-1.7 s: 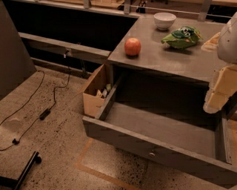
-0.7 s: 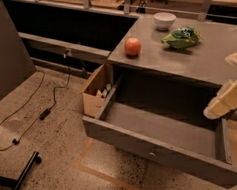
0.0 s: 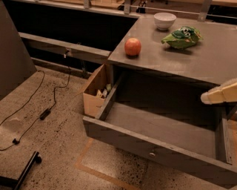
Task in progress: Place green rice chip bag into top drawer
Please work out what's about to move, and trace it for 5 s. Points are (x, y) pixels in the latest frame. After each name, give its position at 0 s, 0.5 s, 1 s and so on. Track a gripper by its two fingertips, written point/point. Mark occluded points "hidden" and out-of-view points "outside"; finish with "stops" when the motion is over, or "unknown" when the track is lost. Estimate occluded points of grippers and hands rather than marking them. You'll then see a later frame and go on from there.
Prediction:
green rice chip bag: (182, 37) (182, 37) (182, 37) (182, 37) (182, 37) (182, 37) (182, 37) (182, 37) (182, 37) (184, 36) (188, 37)
robot gripper: (203, 98)/(236, 63) (199, 71)/(236, 44) (197, 58)/(236, 34) (194, 54)/(236, 32) (187, 55)/(231, 34) (175, 55)/(216, 35) (169, 52)/(206, 35) (166, 48)/(200, 34) (167, 45)/(197, 33) (174, 42)/(187, 37) (182, 42)/(188, 39)

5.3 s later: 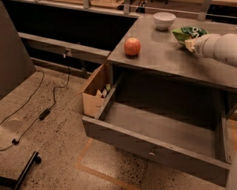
green rice chip bag: (192, 38) (193, 45) (196, 56) (196, 59) (197, 64) (200, 81) (200, 104) (188, 113) (181, 114) (177, 117) (174, 125)
robot gripper: (186, 43)/(193, 40) (190, 51)/(197, 47) (193, 62)/(200, 58) (192, 65)/(200, 61) (193, 71)/(200, 66) (198, 88)/(205, 83) (203, 109)/(210, 105) (195, 117)/(201, 113) (188, 118)/(194, 113) (183, 118)/(194, 111) (180, 118)/(204, 103)

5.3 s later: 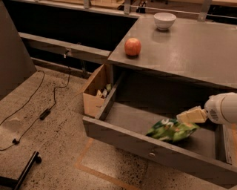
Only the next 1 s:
robot gripper: (178, 118)/(211, 98) (191, 107)/(225, 89) (213, 89)/(236, 73)

